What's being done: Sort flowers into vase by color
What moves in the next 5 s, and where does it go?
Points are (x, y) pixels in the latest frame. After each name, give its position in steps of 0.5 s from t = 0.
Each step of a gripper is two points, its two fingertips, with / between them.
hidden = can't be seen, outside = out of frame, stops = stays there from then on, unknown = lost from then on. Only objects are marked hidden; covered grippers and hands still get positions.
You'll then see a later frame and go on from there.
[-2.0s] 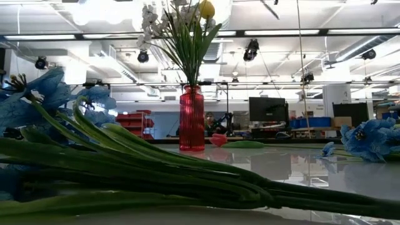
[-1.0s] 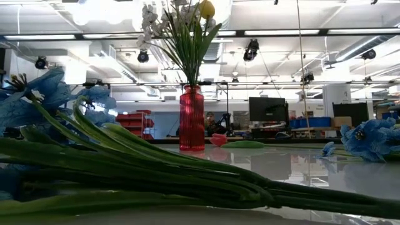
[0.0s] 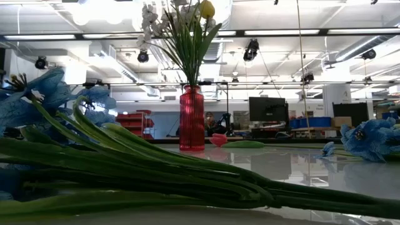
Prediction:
yellow tulip: hidden (157, 8) (129, 21) (163, 25) (167, 29) (171, 34) (175, 38) (181, 43) (183, 44) (185, 45) (189, 48)
robot's left gripper: outside outside outside outside outside outside outside (173, 3)/(173, 3) (176, 4)/(176, 4) (184, 14)/(184, 14) (187, 19)/(187, 19)
robot's right gripper: outside outside outside outside outside outside outside outside (242, 41)/(249, 51) (231, 66)/(238, 73) (226, 68)/(235, 75)

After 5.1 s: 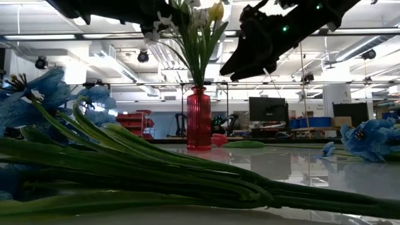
red ribbed glass vase: (199, 119) (202, 119) (210, 119) (214, 119) (211, 119) (211, 119) (210, 119) stops
white flower bunch: (189, 44) (194, 46) (205, 47) (209, 47) (206, 47) (206, 47) (205, 47) stops
yellow tulip: (209, 51) (212, 52) (218, 55) (219, 54) (217, 52) stops
yellow tulip: (189, 48) (193, 49) (198, 52) (200, 54) (198, 54) stops
robot's left gripper: (189, 20)/(189, 20) (194, 24)/(194, 24) (199, 37)/(199, 37) (200, 47)/(204, 43) (186, 34)/(192, 24) (185, 28)/(190, 17) (191, 28)/(191, 27) (192, 28)/(193, 25) (170, 31)/(173, 16) (98, 71)/(102, 57) (67, 109)/(83, 108)
robot's right gripper: (223, 71)/(233, 77) (210, 93)/(220, 97) (195, 105)/(207, 110) (195, 108)/(207, 112) (195, 107)/(207, 112) (195, 107)/(207, 112) (196, 108)/(207, 112) (196, 107)/(208, 111) (202, 105)/(213, 109) (211, 105)/(221, 109) (251, 84)/(261, 93)

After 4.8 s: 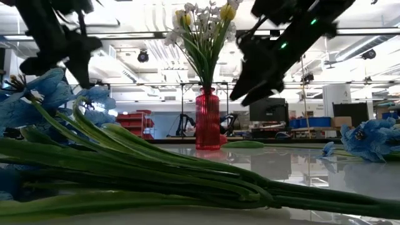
robot's left gripper: (73, 96)/(87, 91) (44, 125)/(60, 130) (31, 139)/(36, 144) (47, 145)/(47, 145) (102, 91)/(102, 91) outside outside outside stops
robot's right gripper: (230, 98)/(241, 104) (265, 55)/(274, 66) (274, 29)/(279, 41) (279, 14)/(282, 27) outside outside outside outside outside outside/(251, 3) outside/(249, 7)

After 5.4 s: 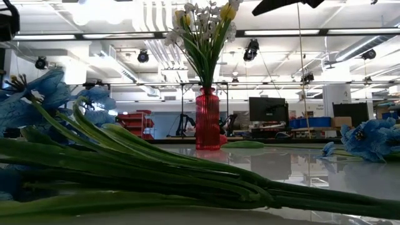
robot's left gripper: outside outside outside (94, 20)/(96, 12) (132, 20)/(134, 13) outside outside outside outside outside outside
robot's right gripper: outside/(254, 13) (255, 50)/(276, 59) (257, 122)/(266, 121) (251, 138)/(258, 139) (240, 151)/(246, 151) (258, 146)/(258, 146) (294, 68)/(294, 68) outside outside outside outside

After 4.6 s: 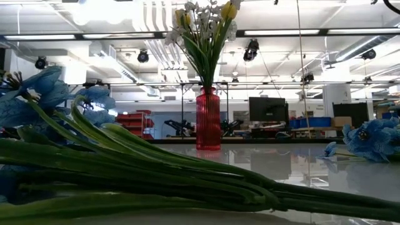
blue flower bunch with long leaves: (128, 166) (128, 166) (128, 166) (128, 166) (128, 166) (128, 166) (128, 166) (128, 166) (128, 166) (122, 159) (75, 105)
robot's right gripper: outside outside outside outside outside outside outside outside outside/(170, 18) (136, 102)/(174, 126) (123, 138)/(130, 138)

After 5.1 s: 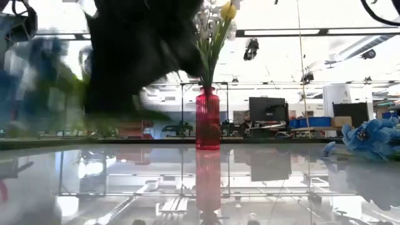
robot's right gripper: (110, 101)/(111, 102) outside outside outside outside outside outside outside outside outside outside

